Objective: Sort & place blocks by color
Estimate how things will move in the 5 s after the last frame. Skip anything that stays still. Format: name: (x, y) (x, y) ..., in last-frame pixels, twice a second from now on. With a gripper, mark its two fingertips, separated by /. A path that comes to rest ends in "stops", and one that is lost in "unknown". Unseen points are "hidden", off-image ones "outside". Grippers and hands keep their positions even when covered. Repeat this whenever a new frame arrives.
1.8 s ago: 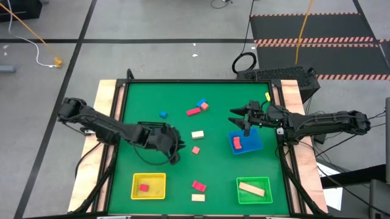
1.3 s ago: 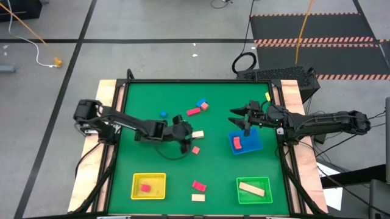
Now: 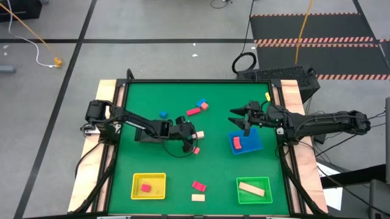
short wooden block: (197, 134) (198, 135) (199, 135) (202, 134) (206, 133) (209, 135) stops
robot's left gripper: (193, 130)/(196, 139) (193, 130)/(195, 139) (195, 132)/(196, 140) (196, 133)/(197, 137) (203, 133)/(204, 138) (208, 133)/(208, 139) stops
robot's right gripper: (229, 118)/(230, 111) (229, 118)/(230, 111) (229, 118)/(230, 111) (229, 118)/(230, 111) (229, 118)/(230, 111) (231, 112)/(231, 107) (231, 112)/(231, 107) (222, 124)/(222, 120) (216, 129)/(216, 127) (210, 132)/(211, 132) (207, 135)/(208, 135)

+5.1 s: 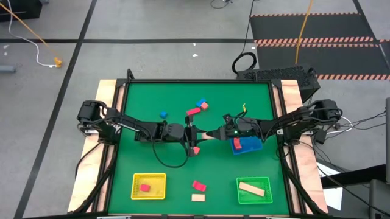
short wooden block: (209, 135) (210, 136) (220, 132) (230, 159) (240, 187) (247, 195) stops
robot's left gripper: (206, 132)/(207, 138) (206, 128)/(208, 139) (200, 120)/(204, 132) (192, 109)/(198, 117) (188, 104)/(194, 111) (187, 106)/(192, 113) (186, 106)/(191, 113) (189, 108)/(194, 115) (188, 105)/(193, 112) (189, 108)/(193, 114) (190, 112)/(192, 115)
robot's right gripper: (207, 135)/(207, 135) (208, 135)/(209, 135) (217, 131)/(218, 131) (223, 162)/(224, 162) (238, 191)/(239, 191) (245, 194)/(248, 194) (243, 195)/(249, 196) (231, 184)/(232, 184) (219, 163)/(219, 161) (217, 154)/(217, 151) (216, 151)/(216, 148)

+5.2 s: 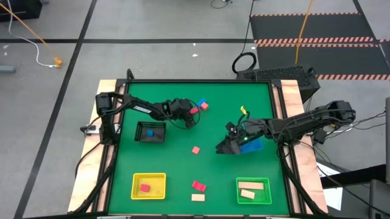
long red block: (193, 111) (194, 128) (175, 147) (156, 167) (150, 177) (151, 186) (155, 186) stops
robot's left gripper: (191, 112)/(193, 115) (191, 127)/(192, 131) (162, 155)/(162, 158) (143, 173)/(143, 177) (142, 176)/(143, 181) (144, 179)/(145, 183) (152, 173)/(151, 178) (176, 150)/(174, 157) (178, 147)/(176, 153) stops
robot's right gripper: (216, 152)/(216, 148) (214, 143)/(214, 137) (211, 122)/(214, 115) (206, 119)/(211, 113) (206, 119)/(210, 113) (206, 117)/(211, 111) (207, 110)/(212, 105) (202, 107)/(209, 102) (203, 108)/(210, 103) (202, 108)/(208, 103) (203, 105)/(206, 103)

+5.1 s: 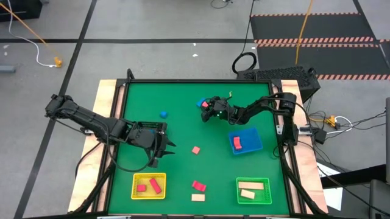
pink cube: (205, 105) (209, 109) (224, 122) (241, 140) (246, 142) (249, 143) stops
robot's left gripper: (176, 146)/(175, 153) (176, 146)/(175, 153) (176, 146)/(175, 152) (176, 145)/(175, 152) (177, 140)/(177, 146) (169, 115)/(171, 121) (159, 107)/(162, 110) (160, 108)/(164, 111) (163, 110)/(166, 114) (164, 112)/(168, 115) (168, 113)/(173, 114)
robot's right gripper: (202, 106)/(205, 104) (201, 106)/(204, 103) (216, 122)/(218, 119) (235, 139)/(238, 137) (242, 142)/(246, 140) (239, 143)/(247, 140) (239, 142)/(247, 138) (239, 140)/(246, 136) (239, 138)/(246, 134) stops

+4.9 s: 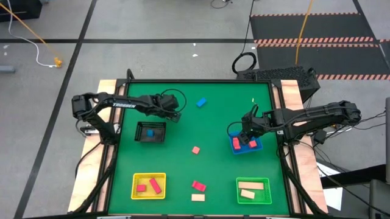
robot's left gripper: (167, 112)/(172, 114) (168, 111)/(172, 113) (168, 112)/(173, 113) (166, 114)/(171, 115) (166, 113)/(171, 114) (165, 115)/(174, 117) (168, 116)/(172, 117) (172, 114)/(175, 117) (154, 127)/(159, 130) (151, 129)/(157, 133) (156, 125)/(163, 130)
robot's right gripper: (239, 138)/(246, 133) (239, 138)/(245, 133) (239, 138)/(245, 133) (239, 138)/(245, 133) (228, 137)/(233, 131) (219, 133)/(223, 128) stops

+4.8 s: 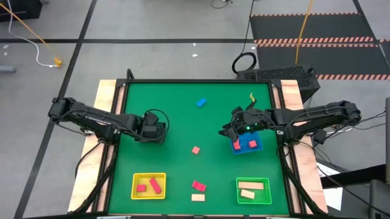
pink cube: (196, 150) (196, 150) (196, 150) (196, 150) (196, 150) (196, 150) (197, 147) (202, 140) (206, 134) (210, 129) (216, 129)
robot's left gripper: (152, 127)/(159, 131) (169, 122)/(174, 128) (187, 133)/(189, 142) (198, 144)/(197, 156) (196, 143)/(196, 154) (196, 145)/(194, 154) (195, 148)/(194, 153) (198, 145)/(197, 150) (204, 133)/(204, 139) (211, 126)/(212, 132) (216, 127)/(217, 133)

